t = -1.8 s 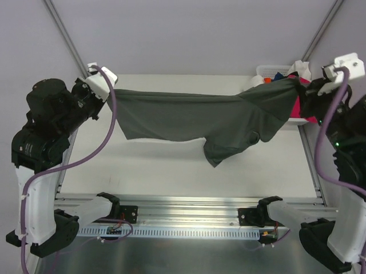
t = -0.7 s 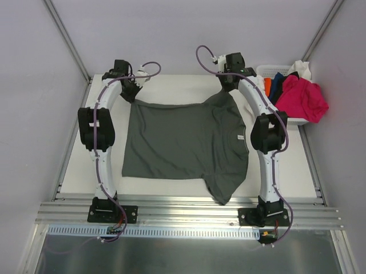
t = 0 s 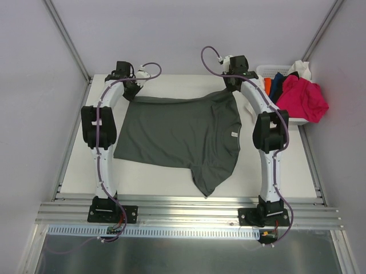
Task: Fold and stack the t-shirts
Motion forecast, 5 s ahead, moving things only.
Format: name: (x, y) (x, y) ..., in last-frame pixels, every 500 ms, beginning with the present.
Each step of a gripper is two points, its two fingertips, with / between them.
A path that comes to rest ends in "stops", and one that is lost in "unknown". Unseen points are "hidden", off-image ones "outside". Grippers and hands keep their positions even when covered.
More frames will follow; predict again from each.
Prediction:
dark grey t-shirt: (182, 135) (180, 138) (179, 141) stops
robot's left gripper: (132, 98)/(132, 99) (125, 95)/(125, 95) (121, 107)/(121, 107) (121, 113)/(122, 113) (121, 116)/(122, 116) (117, 113)/(130, 121) (126, 110)/(140, 117) (127, 113)/(143, 119) (129, 114)/(144, 119) (132, 114)/(147, 118) (132, 113)/(147, 117)
robot's right gripper: (230, 88)/(230, 88) (220, 92)/(220, 92) (219, 106)/(219, 106) (220, 111)/(220, 111) (220, 116)/(220, 116) (214, 122)/(224, 115) (203, 116)/(210, 111) (204, 120)/(208, 118) (207, 128)/(209, 126) (193, 136)/(196, 134) (204, 129)/(207, 126)

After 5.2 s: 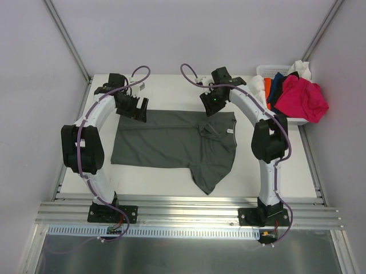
robot's right gripper: (207, 116)/(211, 113) (205, 121)/(209, 119) (194, 131)/(197, 128) (197, 133)/(200, 130) (197, 128)/(201, 125) (204, 125)/(207, 123) (206, 127)/(209, 125) (207, 126)/(210, 124) (202, 127)/(203, 126) (190, 131)/(192, 130) (201, 134)/(205, 130)

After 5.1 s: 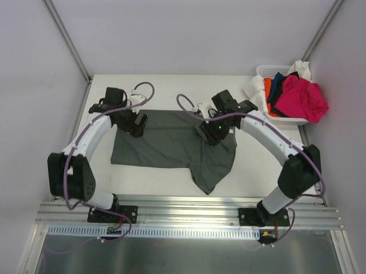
robot's left gripper: (127, 125)/(142, 134) (110, 142)/(125, 154) (104, 137)/(120, 147) (102, 129)/(119, 137) (101, 128)/(119, 136) (100, 137)/(116, 148) (96, 141)/(108, 155) (104, 150)/(116, 160) (110, 159)/(119, 164) (116, 164)/(117, 165) (113, 155)/(113, 155)
robot's right gripper: (209, 144)/(213, 138) (212, 181)/(212, 174) (204, 191)/(203, 184) (205, 198)/(204, 193) (204, 194)/(204, 194) (203, 166)/(203, 166) (213, 160)/(213, 160) (214, 157)/(214, 157) (213, 155)/(213, 155) (213, 154)/(213, 154) (222, 140)/(222, 140)

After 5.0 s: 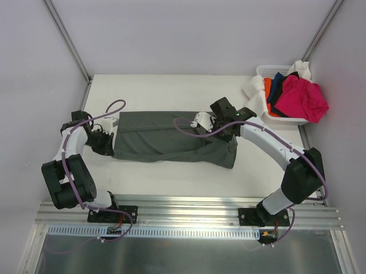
dark grey t-shirt: (176, 138) (175, 133) (173, 129) (174, 129) (174, 129) (172, 131) (169, 135) (169, 138) (169, 138) (169, 137) (171, 135)
robot's left gripper: (113, 154)/(113, 154) (111, 136)/(111, 136) (106, 123)/(118, 124) (112, 115)/(126, 118) (125, 123)/(138, 122) (136, 130)/(148, 129) (137, 148)/(150, 147) (144, 153)/(157, 158) (138, 135)/(151, 139) (132, 141)/(145, 143) (137, 159)/(149, 162)
robot's right gripper: (222, 138)/(222, 138) (220, 118)/(220, 118) (221, 109)/(221, 109) (221, 115)/(228, 102) (206, 134)/(214, 126) (204, 135)/(214, 131) (200, 121)/(209, 118) (196, 110)/(205, 108) (202, 122)/(212, 120) (201, 128)/(211, 127) (198, 112)/(208, 111)

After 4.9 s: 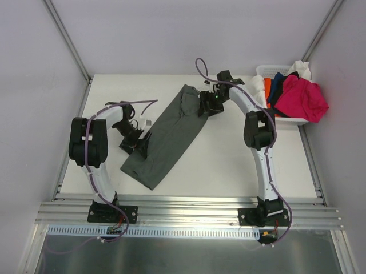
dark grey t-shirt: (170, 136) (175, 134) (180, 133) (183, 133) (183, 134) (183, 134) (183, 134) (183, 134) (183, 134) (183, 133) (184, 120)
robot's left gripper: (133, 155)/(146, 158) (144, 162)/(156, 165) (161, 163)/(172, 168) (165, 168)/(176, 174) (157, 160)/(169, 168) (152, 164)/(163, 166) (153, 177)/(163, 177) (158, 179)/(164, 178) (160, 179)/(163, 179) (161, 177)/(162, 177) (167, 149)/(167, 149)
robot's right gripper: (199, 116)/(209, 116) (196, 104)/(205, 104) (195, 100)/(204, 101) (195, 98)/(204, 98) (198, 104)/(210, 105) (208, 151)/(218, 156) (194, 177)/(202, 180) (197, 183)/(206, 185) (197, 179)/(201, 180) (199, 177)/(199, 177) (200, 150)/(200, 150)

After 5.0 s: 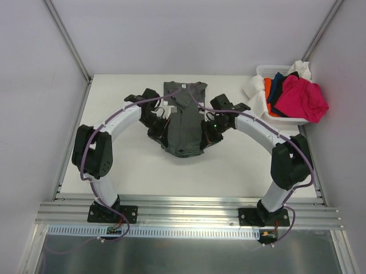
dark grey t-shirt: (184, 119) (183, 113) (184, 111) stops
robot's left gripper: (167, 146)/(167, 146) (164, 120)/(164, 120) (165, 117)/(166, 117) (153, 119)/(168, 122) (138, 108)/(155, 114) (130, 120)/(148, 126) (130, 121)/(148, 125) (134, 116)/(151, 120) (134, 117)/(151, 121) (133, 122)/(150, 125) (135, 122)/(151, 126)
robot's right gripper: (201, 149)/(201, 149) (200, 127)/(200, 127) (203, 119)/(203, 119) (200, 119)/(211, 117) (181, 122)/(190, 120) (180, 119)/(188, 119) (184, 97)/(193, 96) (181, 113)/(190, 112) (182, 124)/(191, 124) (177, 103)/(187, 103) (192, 101)/(201, 101)

